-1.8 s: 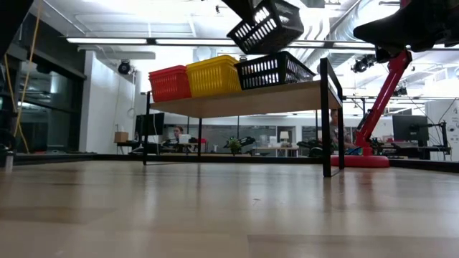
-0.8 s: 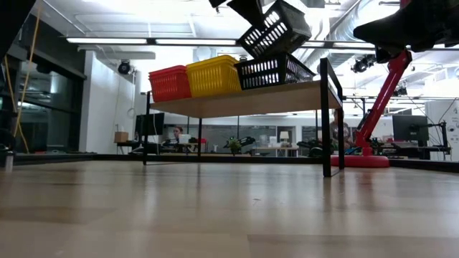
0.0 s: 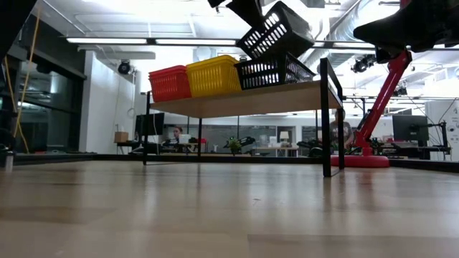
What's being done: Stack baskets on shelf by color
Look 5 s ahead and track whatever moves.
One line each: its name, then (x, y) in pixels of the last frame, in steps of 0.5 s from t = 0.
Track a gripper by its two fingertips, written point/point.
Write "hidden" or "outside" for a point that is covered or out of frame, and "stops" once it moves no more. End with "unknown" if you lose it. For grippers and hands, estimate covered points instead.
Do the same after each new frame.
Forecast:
black plastic basket: (275, 33) (275, 59) (275, 69) stops
robot's left gripper: (262, 31)/(261, 31) (261, 30)/(259, 34) (247, 14)/(245, 19) outside outside outside outside outside outside outside (130, 51)/(130, 51)

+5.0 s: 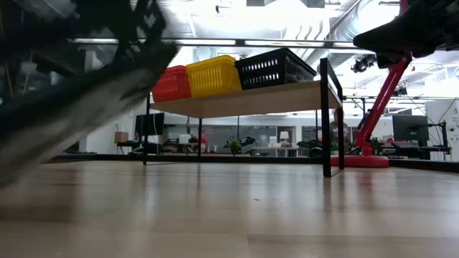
black plastic basket: (275, 69) (275, 69) (275, 69) (275, 69) (275, 69) (271, 68) (278, 64) (278, 66) (281, 67) stops
black plastic basket: (68, 82) hidden (277, 3) (275, 21) (270, 27) (263, 36) (267, 37) (275, 47) (280, 57) (284, 66) (284, 66)
black plastic basket: (275, 72) (275, 72) (275, 72) (275, 72) (275, 72) (271, 71) (279, 67) (279, 70) (282, 71) stops
robot's left gripper: (130, 51)/(130, 51) outside outside outside outside (261, 2)/(261, 2) (263, 6)/(263, 6) (266, 4)/(264, 8) outside/(253, 5) outside outside

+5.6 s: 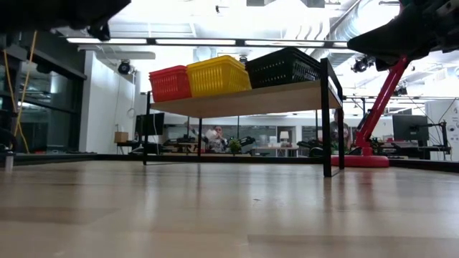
robot's left gripper: outside (122, 5)/(122, 5) (108, 4)/(108, 4) (103, 10)/(103, 10) (106, 23)/(106, 23) (103, 22)/(103, 22) (108, 39)/(108, 39) (108, 45)/(108, 45) stops
robot's right gripper: (350, 44)/(350, 44) (350, 44)/(350, 44) (350, 45)/(349, 45) (349, 45)/(349, 45) (349, 45)/(349, 45) (349, 45)/(349, 45) (350, 44)/(350, 44) (353, 37)/(353, 37) (364, 45)/(364, 45) (384, 12)/(384, 12) (372, 23)/(372, 23)

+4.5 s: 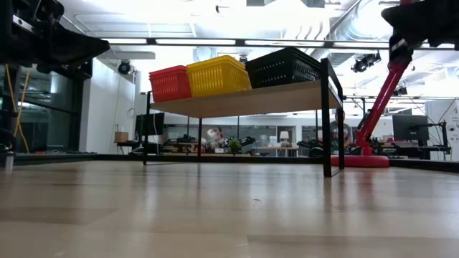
robot's right gripper: (382, 15)/(382, 15) (372, 22)/(372, 22) (372, 49)/(372, 49) (373, 58)/(373, 58) stops

